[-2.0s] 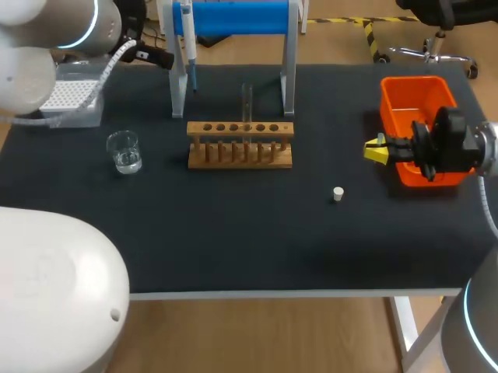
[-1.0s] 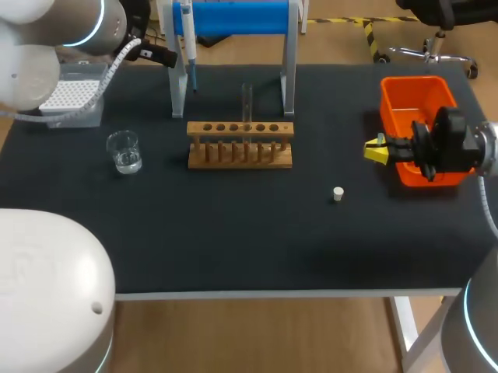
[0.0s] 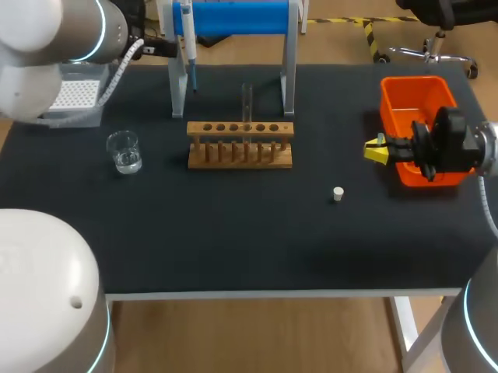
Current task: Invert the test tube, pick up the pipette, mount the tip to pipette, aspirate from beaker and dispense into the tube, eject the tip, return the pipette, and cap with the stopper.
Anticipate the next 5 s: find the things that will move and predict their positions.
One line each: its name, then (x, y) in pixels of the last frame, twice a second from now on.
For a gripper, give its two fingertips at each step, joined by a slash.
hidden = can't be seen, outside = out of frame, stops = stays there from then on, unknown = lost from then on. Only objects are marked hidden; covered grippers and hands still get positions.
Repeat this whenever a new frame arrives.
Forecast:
robot's left gripper: (134, 46)/(172, 50) (146, 40)/(183, 42) (159, 40)/(196, 40) (164, 35)/(201, 35) (168, 30)/(205, 29) (172, 26)/(208, 25) (177, 23)/(212, 22) (175, 22)/(210, 21) (173, 22)/(208, 20) (181, 23)/(197, 22) (183, 22)/(193, 22)

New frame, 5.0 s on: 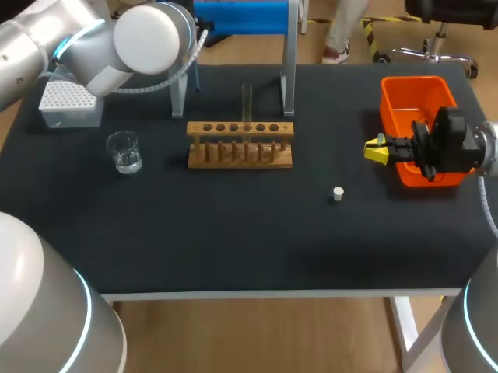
white and blue pipette: (191, 38) (189, 28) (187, 21) (181, 19) (170, 23) (165, 25) (163, 26) (167, 22) (167, 20) (164, 24) (158, 28)
robot's left gripper: (183, 22)/(193, 22) (181, 14)/(191, 13) (181, 3)/(191, 2) outside outside outside/(168, 1) outside/(168, 1) outside outside outside outside/(162, 5)

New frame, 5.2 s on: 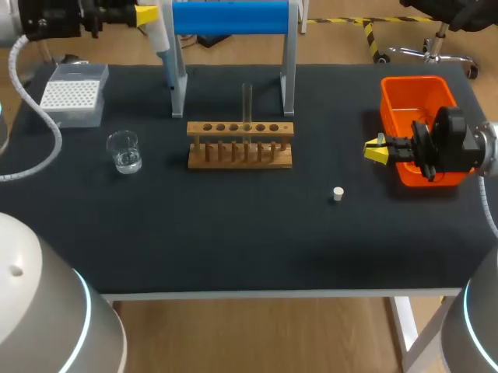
white and blue pipette: (156, 30) (172, 33) (187, 35) (209, 45) (224, 62) (230, 68) (234, 72) stops
robot's left gripper: (154, 2)/(157, 9) (155, 2)/(156, 9) (188, 8)/(188, 15) (214, 15)/(215, 23) (229, 41)/(230, 49) (236, 49)/(237, 57) (240, 53)/(241, 63) (242, 55)/(244, 65) stops

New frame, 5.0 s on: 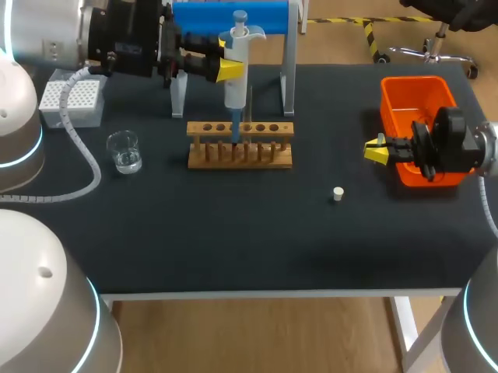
translucent blue pipette tip: (380, 147) (343, 153) (305, 158) (293, 159) (287, 159) (267, 160) (244, 162) (243, 162) stops
robot's right gripper: (362, 151)/(362, 149) (333, 158)/(333, 156) (288, 164)/(288, 162) (281, 165)/(280, 162) (278, 166)/(278, 163) (250, 164)/(250, 162) (227, 167)/(227, 165) stops

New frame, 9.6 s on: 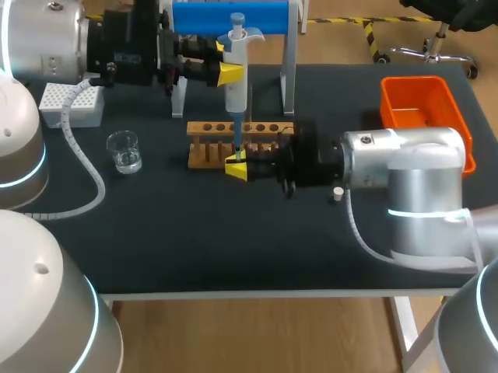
white and blue pipette: (237, 77) (237, 76) (237, 75) (237, 76) (237, 77) (237, 77) (237, 77) (237, 77) (207, 68) (168, 60) (130, 51)
translucent blue pipette tip: (238, 162) (238, 160) (238, 158) (238, 159) (237, 160) (237, 160) (237, 160) (237, 160) (213, 145) (179, 134) (144, 124)
robot's left gripper: (241, 58)/(243, 68) (241, 58)/(243, 68) (241, 57)/(244, 67) (241, 54)/(244, 64) (241, 58)/(244, 68) (241, 58)/(244, 68) (241, 58)/(244, 68) (241, 58)/(244, 68) (211, 48)/(214, 58) (150, 34)/(153, 43) (120, 30)/(123, 39)
robot's right gripper: (222, 167)/(222, 165) (222, 165)/(222, 162) (222, 162)/(222, 160) (222, 158)/(222, 156) (225, 170)/(225, 148) (264, 190)/(260, 156) (268, 190)/(264, 155) stops

